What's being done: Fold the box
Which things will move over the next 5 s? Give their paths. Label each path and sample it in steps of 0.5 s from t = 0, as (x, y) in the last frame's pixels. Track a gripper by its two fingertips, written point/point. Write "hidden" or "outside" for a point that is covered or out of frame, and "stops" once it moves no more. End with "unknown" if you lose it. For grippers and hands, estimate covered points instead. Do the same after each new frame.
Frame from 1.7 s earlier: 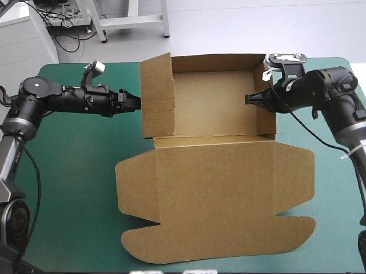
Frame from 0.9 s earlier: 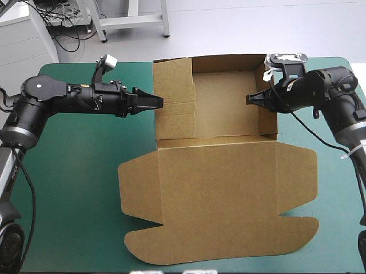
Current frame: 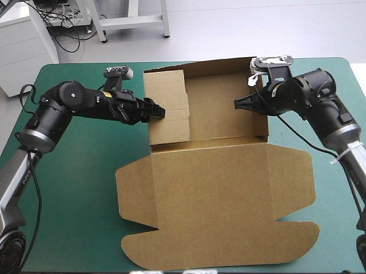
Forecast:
brown cardboard box: (214, 167) (210, 165) (210, 166) (211, 165) (213, 164) (207, 165) (196, 180) (197, 184) stops
left gripper: (164, 115)/(165, 112) (163, 114)/(164, 111) (161, 115)/(162, 112) (157, 114)/(156, 113) (153, 113)/(149, 114) (149, 113)/(145, 114) (148, 127)/(143, 127) (157, 131)/(145, 129) (156, 128)/(138, 124) (139, 114)/(116, 108) (123, 112)/(96, 104)
right gripper: (257, 110)/(262, 110) (255, 111)/(260, 111) (255, 112)/(260, 112) (258, 111)/(263, 111) (260, 111)/(265, 111) (255, 112)/(261, 112) (241, 126)/(246, 126) (240, 135)/(255, 135) (239, 138)/(263, 138) (241, 131)/(269, 131) (243, 126)/(272, 126)

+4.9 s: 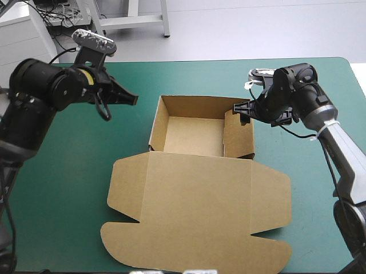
brown cardboard box: (198, 186) (198, 186) (198, 186) (199, 187) (211, 181) (250, 139) (310, 144) (326, 156) (328, 157) (331, 158) (332, 159)
left gripper: (126, 103)/(98, 96) (110, 150)/(89, 136) (94, 197)/(81, 175) (82, 233)/(74, 206) (82, 233)/(74, 206) (82, 233)/(74, 206) (82, 233)/(74, 206) (81, 232)/(73, 204) (81, 230)/(72, 201) (81, 227)/(72, 197) (83, 226)/(73, 194)
right gripper: (243, 124)/(273, 125) (242, 131)/(269, 131) (241, 137)/(264, 137) (242, 143)/(259, 142) (255, 135)/(260, 134) (300, 96)/(304, 96) (365, 103)/(365, 104) outside outside outside (292, 178)/(302, 154)

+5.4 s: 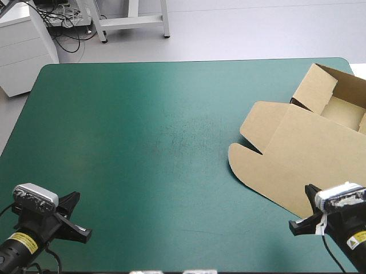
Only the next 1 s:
left gripper: (88, 230)/(78, 194) (92, 234)/(82, 197) (97, 238)/(88, 200)
right gripper: (293, 223)/(308, 186) (292, 239)/(308, 199) (292, 239)/(308, 200)

